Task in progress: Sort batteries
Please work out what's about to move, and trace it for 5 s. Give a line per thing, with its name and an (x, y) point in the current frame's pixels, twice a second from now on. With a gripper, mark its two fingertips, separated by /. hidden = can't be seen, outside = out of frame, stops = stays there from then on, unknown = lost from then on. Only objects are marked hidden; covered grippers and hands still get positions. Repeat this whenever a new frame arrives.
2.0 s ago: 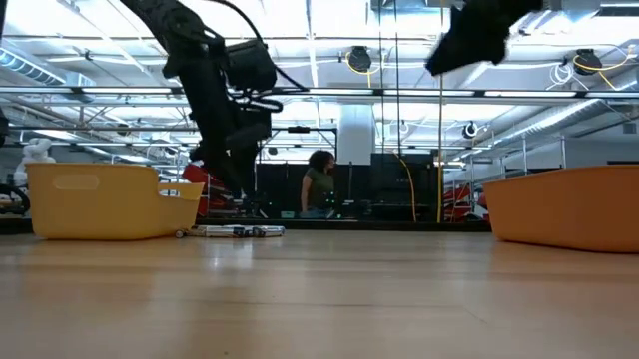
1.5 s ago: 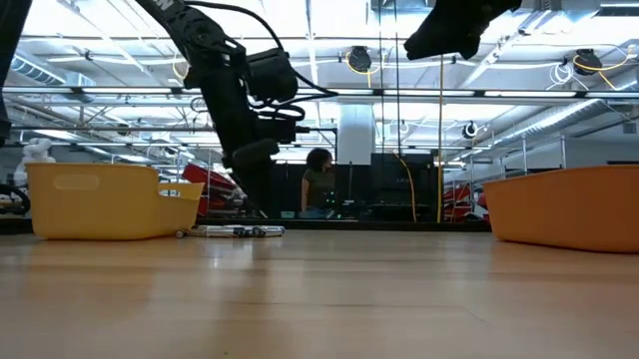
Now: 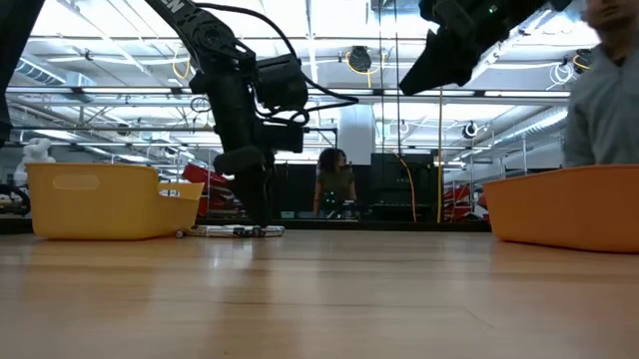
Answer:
black and silver battery: (269, 231) (274, 231) (281, 231) (307, 231) (336, 234) (366, 238) (384, 240) (383, 241) (370, 240) (327, 240) hidden
black and silver battery: (271, 228) (276, 228) (284, 228) (289, 228) (294, 228) (297, 228) (294, 228) stops
silver battery: (237, 228) (237, 228) (237, 228) (239, 228) (241, 228) (243, 228) (248, 228) (253, 229) (258, 229) stops
slim silver battery: hidden hidden (266, 230) (272, 230) (279, 230) (282, 230) (284, 230) (282, 230) (282, 230) (282, 230) hidden
robot's left gripper: (269, 221)/(266, 225) (269, 233)/(266, 239) (283, 229)/(283, 232) (289, 221)/(289, 221) (295, 172)/(295, 172) (292, 167)/(292, 167) (297, 164)/(299, 163) (303, 186)/(307, 183) (301, 197)/(310, 195) (288, 207)/(300, 202) (273, 237)/(289, 236)
robot's right gripper: (398, 89)/(402, 94) (396, 92)/(399, 97) (376, 104)/(379, 107) (384, 79)/(387, 85) (402, 89)/(402, 93) (404, 213)/(397, 210) (400, 253)/(397, 244) (396, 246)/(390, 234) (375, 232)/(368, 223) (386, 214)/(383, 206) (397, 195)/(400, 188)

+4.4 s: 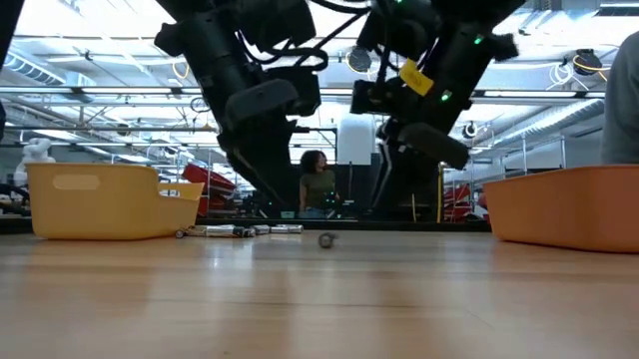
black and silver battery: (327, 240) hidden (401, 241) (387, 240) (374, 238) (368, 237) (362, 236) (356, 236) (337, 236) (320, 235) (308, 235)
robot's left gripper: (287, 207)/(296, 204) (272, 235)/(289, 233) (273, 238)/(283, 235) (298, 226)/(307, 224) (347, 188)/(362, 186) (373, 177)/(387, 180) (350, 228)/(362, 237) (354, 231)/(357, 234) (354, 193)/(354, 193) (311, 211)/(311, 213) (269, 227)/(268, 230)
robot's right gripper: (377, 214)/(373, 207) (399, 199)/(401, 191) (431, 251)/(431, 239) (447, 253)/(443, 241) (427, 220)/(429, 212) (427, 219)/(430, 210) (426, 219)/(429, 210) (410, 209)/(415, 203) (429, 223)/(431, 214) stops

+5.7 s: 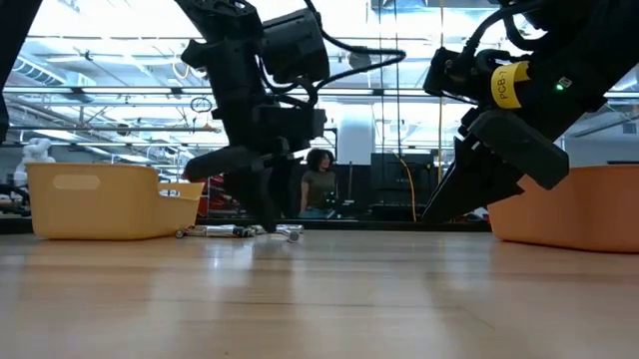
black and silver battery: (290, 234) (304, 234) (310, 235) (297, 236) (299, 196) (255, 150) hidden hidden hidden hidden hidden
robot's left gripper: (292, 215)/(274, 228) (314, 216)/(298, 229) (314, 234)/(296, 245) (302, 242)/(299, 244) (304, 191)/(304, 191) (208, 152)/(208, 151) (155, 175)/(154, 178) (240, 151)/(244, 154) (280, 192)/(284, 194) (301, 204)/(305, 207) (294, 204)/(298, 206)
robot's right gripper: (425, 221)/(427, 213) (418, 214)/(422, 208) (419, 214)/(422, 208) (418, 214)/(421, 207) (418, 216)/(420, 208) (423, 219)/(424, 210) (416, 215)/(418, 207) (411, 210)/(415, 204) (386, 182)/(388, 181) (419, 207)/(416, 203) (429, 208)/(427, 204)

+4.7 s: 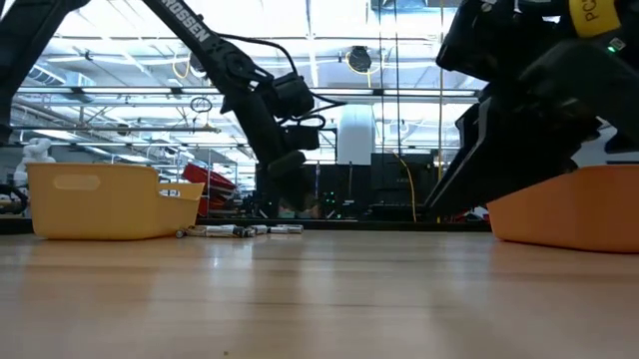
black and silver battery: (290, 228) (291, 228) (293, 228) (300, 218) (297, 184) (235, 160) (170, 166) hidden hidden hidden hidden
robot's left gripper: (296, 205)/(301, 208) (296, 206)/(299, 207) (290, 228)/(293, 232) (306, 224)/(307, 225) (327, 145)/(328, 145) (239, 166)/(239, 166) (157, 170)/(159, 171) (189, 159)/(193, 162) (235, 187)/(240, 190) (261, 203)/(269, 206) (253, 230)/(261, 232)
robot's right gripper: (433, 212)/(429, 207) (432, 207)/(429, 204) (431, 206)/(428, 203) (432, 206)/(429, 203) (405, 215)/(402, 206) (384, 228)/(379, 217) (382, 234)/(377, 226) (397, 233)/(391, 228) (385, 211)/(383, 208) (398, 206)/(395, 205) (427, 213)/(424, 212)

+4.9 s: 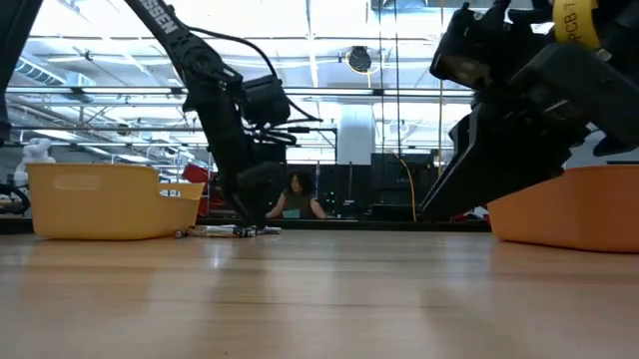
silver battery: (257, 229) (263, 229) (239, 191) (208, 159) hidden hidden hidden hidden hidden hidden hidden
slim silver battery: (269, 230) (269, 230) (269, 230) (269, 230) (269, 230) (269, 230) (268, 230) (267, 230) (266, 224) (261, 191) (236, 164)
robot's left gripper: (254, 225)/(262, 227) (255, 239)/(256, 240) (255, 180)/(256, 180) (160, 169)/(161, 170) (154, 165)/(156, 172) (249, 162)/(255, 165) (269, 202)/(274, 205) (273, 218)/(273, 222) (271, 236)/(271, 238) (272, 228)/(272, 229) (241, 163)/(241, 162)
robot's right gripper: (427, 216)/(423, 214) (424, 210)/(421, 208) (411, 210)/(409, 205) (414, 212)/(411, 208) (412, 211)/(410, 207) (401, 194)/(401, 194) (406, 183)/(405, 183) (407, 182)/(407, 183) (407, 182)/(407, 183) (408, 184)/(408, 185) (421, 199)/(419, 197)

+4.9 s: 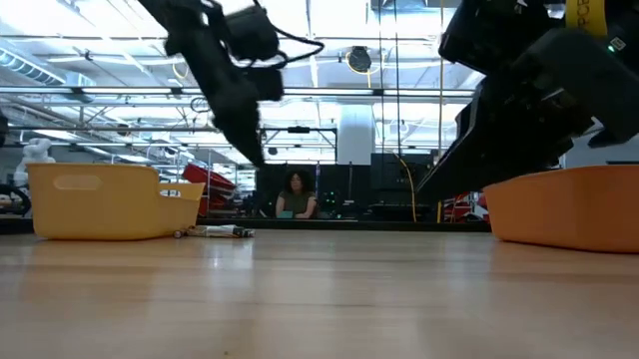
slim silver battery: (257, 166) (176, 159) hidden hidden hidden hidden hidden hidden hidden hidden hidden
black and silver battery: (224, 232) (224, 232) (224, 232) (224, 232) (224, 232) (224, 232) (223, 233) (222, 232) (223, 225) (221, 207) (218, 184)
robot's left gripper: (260, 167)/(260, 167) (163, 170)/(161, 170) (206, 152)/(205, 155) (225, 194)/(220, 199) (227, 220)/(221, 228) (229, 226)/(226, 229) (227, 227)/(219, 233) (218, 245)/(213, 249) (220, 243)/(218, 246) (233, 206)/(231, 208) (191, 175)/(192, 175)
robot's right gripper: (418, 197)/(417, 195) (421, 200)/(419, 198) (420, 200)/(418, 198) (419, 198)/(417, 197) (419, 198)/(417, 196) (420, 198)/(418, 197) (418, 195)/(416, 194) (414, 195)/(412, 194) (410, 193)/(407, 191) stops

